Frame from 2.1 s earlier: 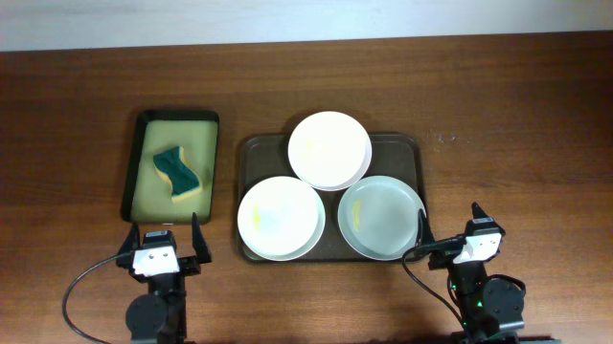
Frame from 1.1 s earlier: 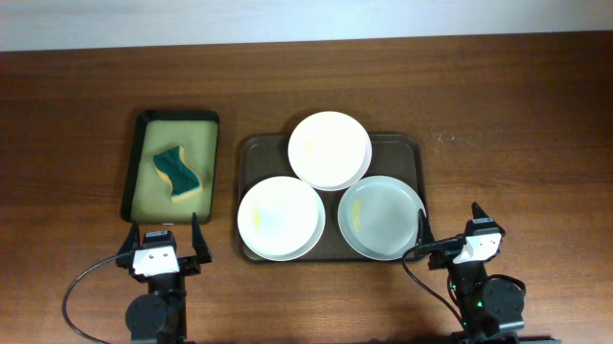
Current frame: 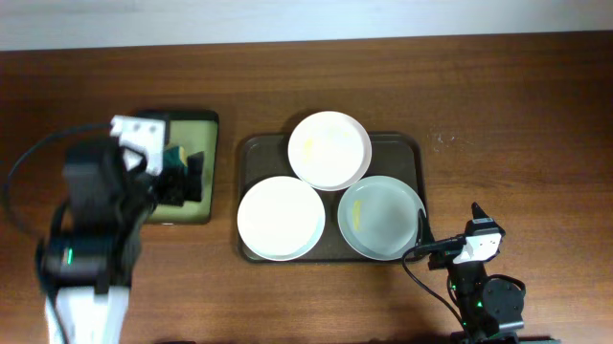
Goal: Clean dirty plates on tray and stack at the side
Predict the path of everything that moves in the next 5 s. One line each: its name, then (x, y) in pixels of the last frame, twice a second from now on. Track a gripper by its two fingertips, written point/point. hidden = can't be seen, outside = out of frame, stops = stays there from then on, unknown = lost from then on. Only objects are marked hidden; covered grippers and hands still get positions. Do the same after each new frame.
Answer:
green and yellow sponge: (177, 173) (177, 173) (178, 173) (177, 169) (171, 159) (166, 149) (204, 168) (254, 199) (268, 211) (268, 209) (273, 209)
robot's left gripper: (141, 149)/(199, 155) (136, 158)/(180, 141) (175, 180)/(195, 171) (173, 182)/(195, 172) (155, 136)/(155, 136) (163, 142)/(163, 142) (165, 146)/(165, 146) (274, 208)/(274, 208) (268, 213)/(268, 213) stops
robot's right gripper: (422, 211)/(471, 205) (422, 211)/(471, 205) (422, 211)/(471, 205) (422, 211)/(471, 205) (422, 211)/(471, 205) (422, 211)/(471, 205) (422, 211)/(471, 205) (401, 221)/(448, 194) (369, 174)/(379, 165) (321, 203)/(333, 200) (317, 204)/(325, 202)

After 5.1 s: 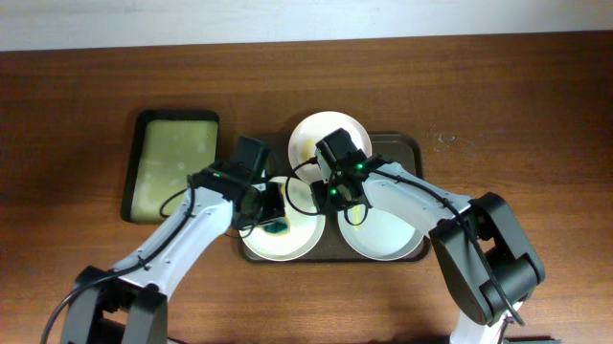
green and yellow sponge: (274, 209) (274, 226) (265, 221) (274, 216) (274, 200) (236, 177) (203, 167) (183, 168) (173, 169) stops
cream white plate: (282, 218) (282, 218) (282, 217) (284, 216) (282, 212) (295, 196) (298, 185) (288, 181) (359, 160) (486, 132) (479, 141)
robot's left gripper: (275, 213)/(275, 213) (267, 222)/(286, 216) (271, 224)/(271, 224) (261, 198)/(261, 198) (261, 213)/(261, 213) (242, 179)/(242, 179) (177, 157)/(177, 157) (167, 169)/(167, 169) stops
robot's right gripper: (317, 204)/(324, 202) (316, 203)/(323, 201) (316, 203)/(323, 201) (323, 201)/(323, 201) (323, 201)/(323, 201) (327, 185)/(327, 185) (324, 147)/(324, 146) (284, 149)/(284, 149) (349, 108)/(349, 108) (527, 152)/(529, 154) (387, 121)/(417, 124)

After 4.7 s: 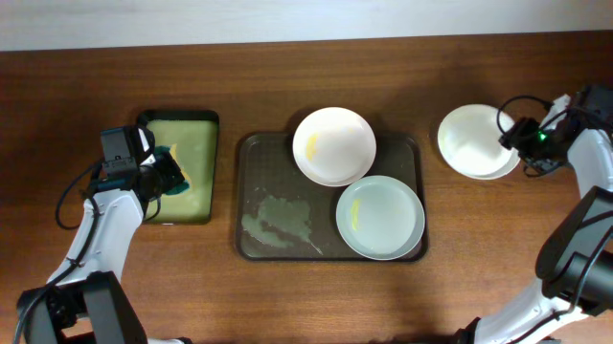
green and yellow sponge: (174, 170) (174, 169) (174, 163) (187, 159) (237, 169) (287, 189) (275, 191) (277, 183) (272, 185) (221, 173) (177, 165)
pale pink plate: (334, 146) (334, 146) (308, 174) (290, 194) (289, 192) (290, 192) (290, 192) (289, 191) (288, 191) (303, 176) (304, 157)
robot's left gripper: (168, 172)/(168, 172) (168, 172)/(168, 172) (170, 165)/(170, 165) (184, 161)/(184, 161) (235, 170)/(235, 170) (286, 188)/(286, 188) (277, 194)/(277, 194) (269, 173)/(269, 173) (272, 193)/(272, 193) (225, 158)/(225, 158) (170, 166)/(170, 166)
robot's right gripper: (497, 138)/(519, 153) (361, 144)/(385, 145) (337, 162)/(337, 162) (329, 185)/(329, 185) (328, 182)/(328, 182) (329, 182)/(329, 182) (329, 182)/(329, 182) (328, 182)/(328, 182) (328, 182)/(329, 182) (336, 185)/(336, 185) (327, 135)/(328, 134)

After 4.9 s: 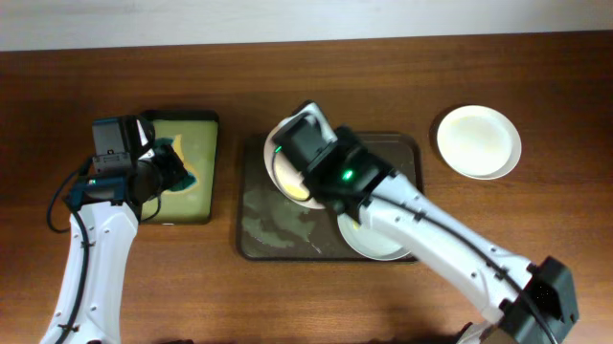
green and yellow sponge: (178, 164) (174, 166) (174, 167) (174, 167) (174, 167) (174, 167) (174, 167) (200, 166) (258, 172) (299, 186) (297, 182)
pale pink plate: (306, 161) (294, 137) (408, 119) (477, 122) (478, 141) stops
pale blue plate: (381, 218) (381, 218) (381, 218) (381, 218) (381, 218) (381, 218) (366, 219) (339, 202) (318, 195) (313, 195) (312, 194)
robot's left gripper: (172, 166)/(172, 166) (168, 168)/(168, 168) (169, 169)/(169, 169) (169, 170)/(169, 170) (169, 170)/(169, 170) (169, 170)/(169, 170) (169, 170)/(169, 170) (172, 169)/(172, 169) (276, 173)/(276, 173) (296, 180)/(296, 180) (306, 194)/(306, 194)
robot's right gripper: (338, 139)/(339, 139) (294, 116)/(294, 116) (368, 122)/(368, 122) (527, 144)/(527, 144) (454, 155)/(474, 166) (390, 196)/(417, 189) (377, 218)/(408, 219) (396, 218)/(397, 218) (346, 187)/(347, 187) (353, 194)/(353, 194) (353, 193)/(353, 193)

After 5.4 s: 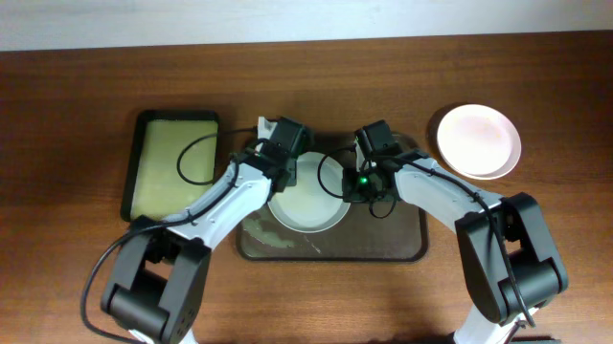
green and yellow sponge: (284, 166) (286, 162) (285, 158) (202, 144) (181, 154) stops
pale blue plate: (308, 192) (308, 193) (306, 193) (317, 161) (313, 139) (316, 137) (332, 145) (435, 126) (487, 126) (480, 140) (480, 140)
robot's left gripper: (269, 165)/(269, 165) (311, 185)/(311, 185) (258, 169)/(258, 169) (178, 142)/(178, 142) (170, 156)/(184, 148) (154, 156)/(193, 135) (145, 146)/(185, 123) stops
robot's right gripper: (350, 193)/(350, 193) (351, 193)/(351, 193) (346, 193)/(346, 193) (349, 122)/(349, 122) (328, 117)/(328, 117) (336, 110)/(336, 110) (350, 113)/(350, 112) (481, 106)/(481, 106) (516, 136)/(536, 153) (488, 146)/(525, 169) (462, 198)/(505, 217)

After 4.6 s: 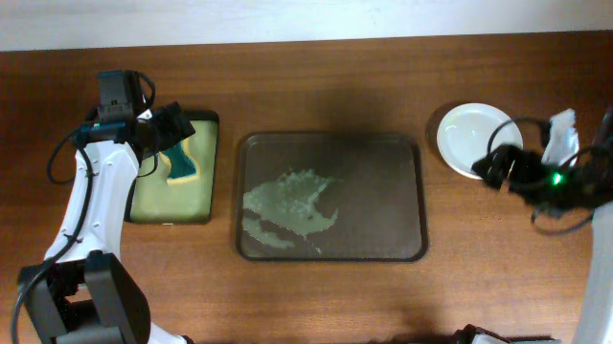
robot's left gripper: (145, 146)/(185, 123) (145, 146)/(185, 123) (145, 146)/(185, 123) (145, 146)/(185, 123) (145, 146)/(185, 123) (147, 160)/(188, 137) (147, 217)/(195, 201) (139, 224)/(188, 211) (150, 221)/(202, 216) stops
robot's right gripper: (473, 168)/(513, 188) (462, 198)/(505, 217) (400, 206)/(446, 183) (422, 207)/(474, 196) (428, 209)/(479, 205) stops

